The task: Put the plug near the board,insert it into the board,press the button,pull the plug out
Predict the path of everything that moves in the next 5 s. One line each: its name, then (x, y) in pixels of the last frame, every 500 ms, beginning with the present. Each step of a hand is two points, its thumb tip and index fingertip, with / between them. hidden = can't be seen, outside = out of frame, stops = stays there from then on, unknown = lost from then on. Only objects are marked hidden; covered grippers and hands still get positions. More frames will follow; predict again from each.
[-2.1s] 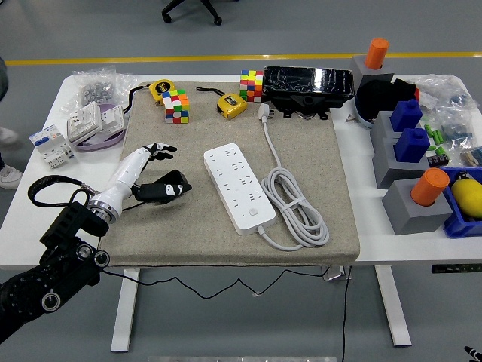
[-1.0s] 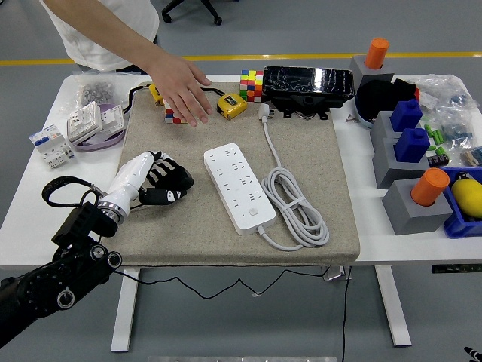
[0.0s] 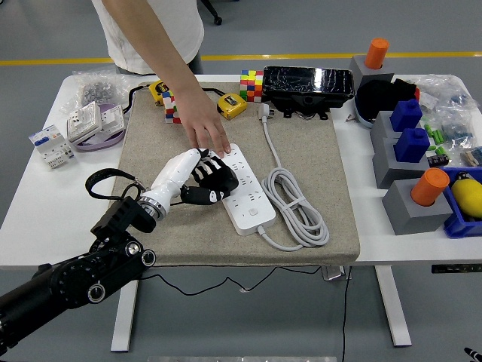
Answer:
black power adapter plug: (220, 180) (215, 183) (212, 185) (212, 187) (214, 191) (213, 191) (216, 190) (219, 188) stops
left robot hand: (229, 194)/(224, 166) (224, 196)/(219, 169) (222, 197)/(218, 170) (224, 197)/(221, 159) (228, 192)/(218, 143) (226, 202)/(217, 162) (232, 209)/(222, 176) (241, 204)/(232, 173) (247, 197)/(239, 167) (243, 194)/(234, 164) (242, 204)/(235, 174)
human hand on the left: (194, 148)/(206, 155) (196, 151)/(209, 157) (196, 152)/(209, 158) (196, 150)/(209, 158) (195, 147)/(209, 159) (195, 149)/(209, 159) (195, 147)/(210, 159) (195, 140)/(211, 160) stops

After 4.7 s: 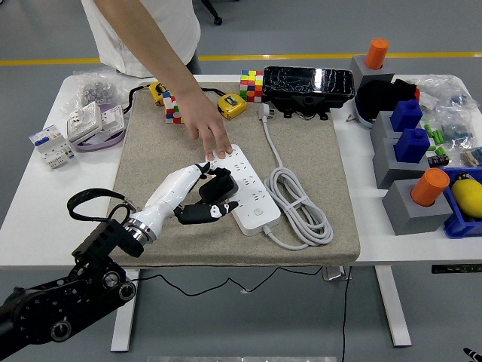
left robot hand: (237, 204)/(230, 173) (246, 204)/(239, 175) (257, 201)/(250, 170) (259, 201)/(252, 173) (273, 199)/(268, 169) (264, 230)/(263, 194) (261, 246)/(262, 207) (260, 248)/(263, 209) (264, 219)/(263, 186) (266, 179)/(261, 154) (256, 182)/(251, 152)

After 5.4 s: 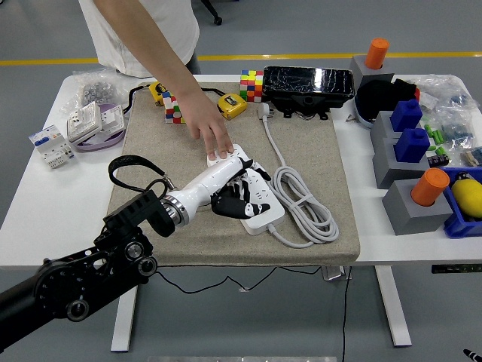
black power adapter plug: (224, 185) (224, 185) (224, 185) (224, 185) (224, 185) (224, 185) (224, 183) (215, 171) (190, 168) (169, 183) (167, 184)
white power strip: (246, 189) (246, 189) (246, 189) (246, 189) (246, 189) (246, 189) (245, 188) (244, 187) (237, 187) (225, 187) (223, 187)
left robot hand: (270, 207)/(270, 179) (256, 244)/(267, 204) (252, 247)/(264, 210) (265, 229)/(273, 200) (255, 182)/(253, 156) (246, 195)/(239, 153) (241, 195)/(234, 162) (227, 181)/(223, 153) (203, 178)/(197, 150) (177, 195)/(172, 164) (187, 161)/(171, 114)
human hand on the left: (196, 138)/(212, 160) (196, 138)/(212, 160) (196, 138)/(212, 160) (197, 138)/(212, 160) (197, 138)/(212, 159) (197, 138)/(212, 159) (197, 141)/(212, 156) (201, 150)/(223, 149) (202, 160)/(236, 143) (193, 165)/(228, 146) (133, 40)/(139, 59)

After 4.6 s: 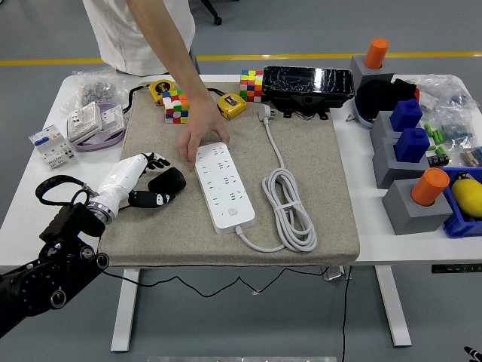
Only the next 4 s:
left robot hand: (174, 197)/(169, 164) (191, 152)/(171, 102) (191, 140)/(178, 115) (190, 137)/(182, 115) (188, 137)/(181, 114) (188, 140)/(181, 119) (189, 144)/(181, 122) stops
human hand on the left: (192, 166)/(227, 146) (118, 8)/(117, 38) outside outside outside outside outside outside outside
human hand on the right: outside (203, 4)/(210, 11) (145, 50)/(155, 57) outside outside outside outside outside outside

